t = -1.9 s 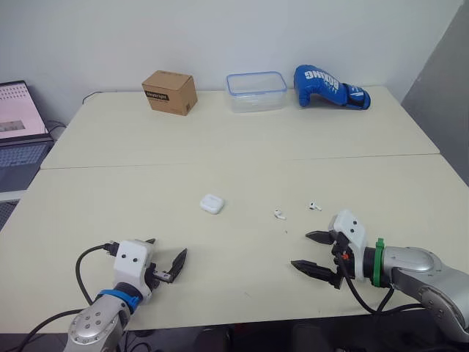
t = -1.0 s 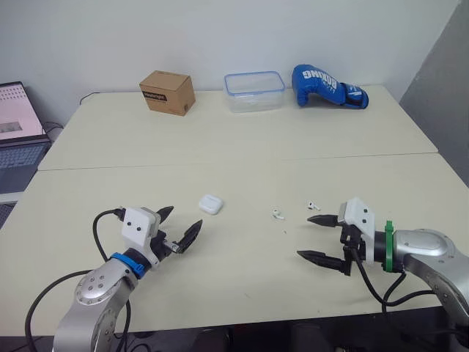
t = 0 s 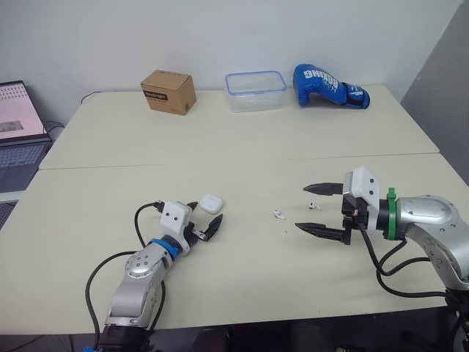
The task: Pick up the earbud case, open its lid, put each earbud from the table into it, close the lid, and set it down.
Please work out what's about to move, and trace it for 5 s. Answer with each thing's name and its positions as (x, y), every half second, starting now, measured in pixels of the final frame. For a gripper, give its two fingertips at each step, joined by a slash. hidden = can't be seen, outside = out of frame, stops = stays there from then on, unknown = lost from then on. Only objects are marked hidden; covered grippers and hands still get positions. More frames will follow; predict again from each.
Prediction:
white earbud case: (212, 204) (212, 204) (213, 202) (217, 202) (215, 202) (215, 202) (215, 202) (215, 202) (217, 203) (213, 192) (228, 179)
left gripper: (198, 202)/(223, 214) (200, 198)/(223, 207) (205, 196)/(220, 204) (207, 198)/(218, 206) (196, 199)/(214, 213) (198, 196)/(215, 215) (205, 194)/(220, 214) (209, 194)/(224, 216) (208, 196)/(222, 213) (205, 185)/(219, 202) (222, 167)/(231, 192)
right gripper: (303, 189)/(295, 224) (299, 190)/(290, 225) (299, 192)/(290, 227) (299, 193)/(290, 228) (299, 193)/(290, 227) (300, 193)/(290, 227) (302, 192)/(291, 226) (303, 191)/(292, 225) (305, 193)/(293, 227) (304, 189)/(292, 220) (296, 181)/(286, 203)

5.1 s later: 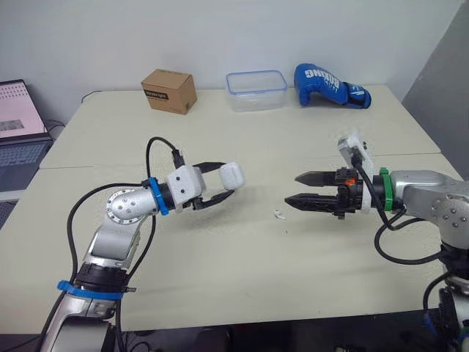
white earbud case: (232, 176) (257, 180) (267, 183) (270, 185) (273, 192) (275, 198) (272, 202) (264, 204) (257, 206) stops
left gripper: (226, 164)/(234, 191) (255, 164)/(259, 194) (265, 167)/(265, 200) (265, 169)/(266, 201) (250, 172)/(253, 203) (235, 175)/(241, 205) (234, 180)/(240, 210) (241, 187)/(246, 215) (248, 194)/(252, 221) (250, 197)/(253, 220) (249, 198)/(253, 216)
right gripper: (295, 179)/(284, 199) (275, 188)/(264, 201) (267, 184)/(254, 196) (268, 186)/(255, 196) (271, 191)/(261, 203) (275, 196)/(267, 210) (273, 199)/(266, 214) (267, 200)/(261, 215) (261, 201)/(255, 216) stops

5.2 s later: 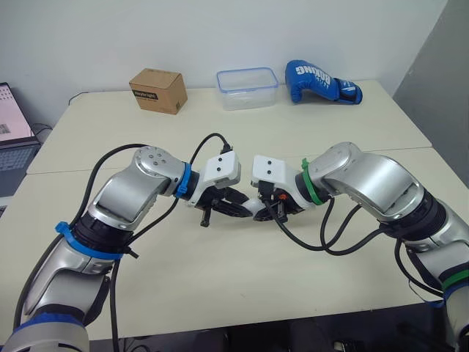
white earbud case: (254, 207) (254, 207) (249, 201) (241, 193) (241, 185) (244, 184) (242, 190) (240, 194) (232, 193) (220, 185) (220, 181)
left gripper: (249, 199)/(253, 215) (249, 199)/(253, 215) (243, 195)/(247, 209) (235, 190)/(240, 201) (235, 184)/(242, 194) (238, 183)/(245, 194) (235, 188)/(242, 199) (234, 195)/(240, 206) (225, 195)/(232, 206) (214, 187)/(221, 197) (214, 183)/(221, 193)
right gripper: (259, 203)/(253, 219) (259, 203)/(253, 219) (264, 197)/(260, 218) (268, 189)/(263, 211) (264, 178)/(255, 197) (259, 173)/(248, 193) (256, 174)/(246, 193) (255, 172)/(245, 191) (262, 164)/(253, 184) (274, 173)/(266, 193) (275, 200)/(268, 221)

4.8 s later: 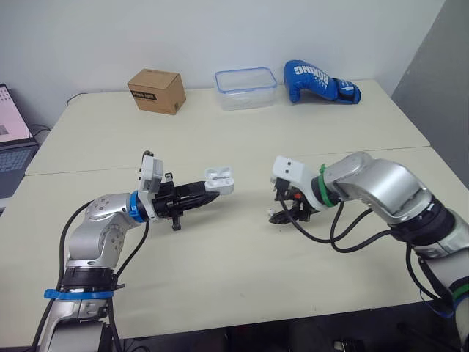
white earbud case: (219, 181) (220, 181) (222, 181) (223, 181) (224, 182) (225, 183) (227, 184) (230, 186) stops
white earbud: (273, 213) hidden hidden hidden hidden (285, 222) (295, 229) (305, 235) (311, 239) hidden hidden
left gripper: (213, 183)/(221, 194) (214, 183)/(222, 193) (215, 183)/(223, 193) (216, 183)/(224, 193) (217, 183)/(224, 194) (219, 184)/(226, 195) (221, 186)/(228, 196) (223, 187)/(230, 198) stops
right gripper: (275, 199)/(268, 221) (275, 201)/(269, 220) (274, 203)/(269, 220) (275, 205)/(271, 220) (280, 209)/(277, 223) (287, 214)/(284, 228) (298, 221)/(296, 236) (308, 228)/(307, 244) (313, 233)/(312, 249) (311, 234)/(310, 248) (310, 236)/(310, 246)

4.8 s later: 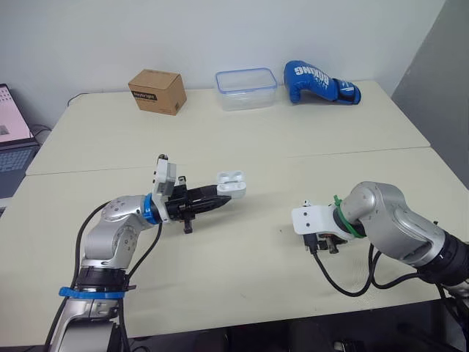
white earbud case: (231, 186) (232, 185) (232, 185) (233, 184) (234, 180) (237, 177) (238, 175) (238, 167) (238, 165) (239, 162) (239, 156)
white earbud: hidden hidden hidden (289, 224) (272, 196) (253, 165) (241, 155) (233, 155) stops
left gripper: (225, 186)/(232, 197) (226, 186)/(233, 197) (226, 186)/(233, 197) (227, 185)/(233, 196) (228, 181)/(235, 192) (231, 178)/(238, 189) (232, 175)/(238, 186) (232, 168)/(240, 179) (232, 166)/(240, 177) (233, 163)/(240, 174) (232, 158)/(240, 169)
right gripper: (311, 235)/(310, 246) (310, 236)/(309, 246) (309, 237)/(309, 244) (297, 227)/(295, 234) (272, 193)/(269, 200) (253, 161)/(248, 168) (242, 150)/(234, 157) (233, 150)/(226, 156) (230, 151)/(223, 155) (231, 150)/(224, 155) (234, 150)/(224, 156)

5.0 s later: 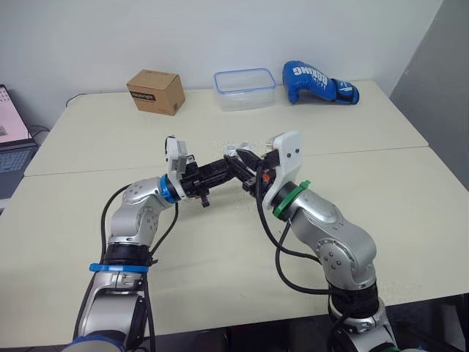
white earbud case: (239, 156) (238, 160) (237, 166) (238, 172) stops
white earbud: (231, 154) (231, 159) (231, 167) (231, 173) stops
left gripper: (232, 158)/(240, 169) (232, 161)/(240, 172) (232, 167)/(239, 178) (232, 174)/(239, 185) stops
right gripper: (234, 150)/(224, 156) (264, 144)/(253, 164) (301, 147)/(290, 177) (310, 185)/(304, 209) (308, 194)/(304, 215) (307, 196)/(303, 212) (306, 200)/(304, 209) (319, 206)/(316, 213) (326, 218)/(325, 224) (327, 220)/(325, 229) (325, 219)/(325, 231)

